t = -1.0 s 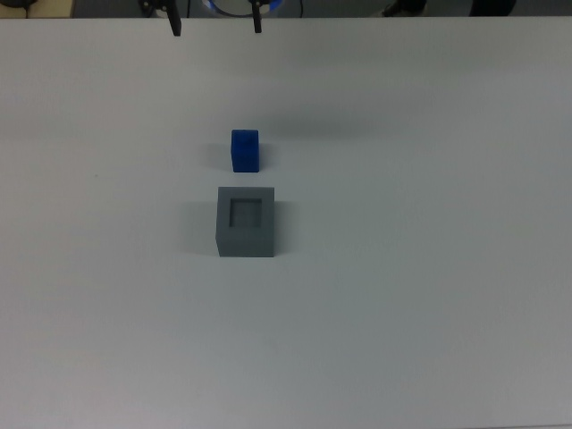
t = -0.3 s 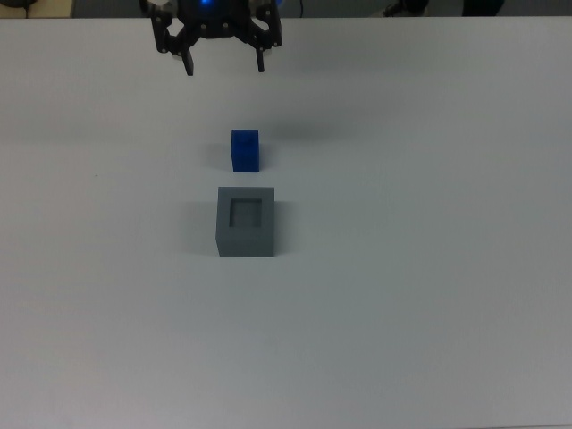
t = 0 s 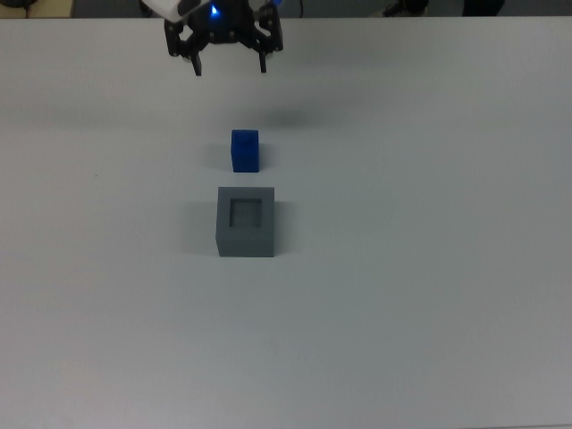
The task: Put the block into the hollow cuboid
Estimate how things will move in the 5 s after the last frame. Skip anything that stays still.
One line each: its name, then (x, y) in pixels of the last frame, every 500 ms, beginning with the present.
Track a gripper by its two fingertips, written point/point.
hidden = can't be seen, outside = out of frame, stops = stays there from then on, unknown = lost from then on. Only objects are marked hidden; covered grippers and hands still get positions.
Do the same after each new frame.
blue block: (245, 151) (245, 151) (245, 151) (248, 152) (245, 131) (245, 176) (246, 201) (240, 203) stops
gripper: (203, 72)/(262, 69) (215, 124)/(267, 121) (227, 140)/(273, 136) (237, 142)/(264, 140) (232, 119)/(262, 117) (232, 158)/(264, 159) (234, 187)/(265, 188) (226, 188)/(258, 189) (215, 188)/(266, 189) (204, 122)/(269, 122) (181, 10)/(249, 10)

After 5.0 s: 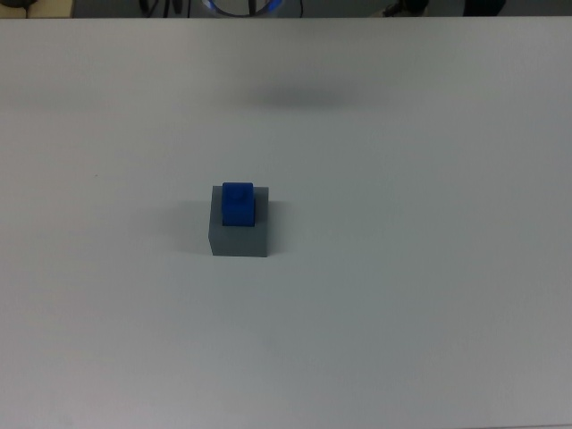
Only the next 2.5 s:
gripper: (181, 10)/(249, 10) (184, 11)/(250, 12) (185, 24)/(251, 24) (185, 28)/(251, 29) stops

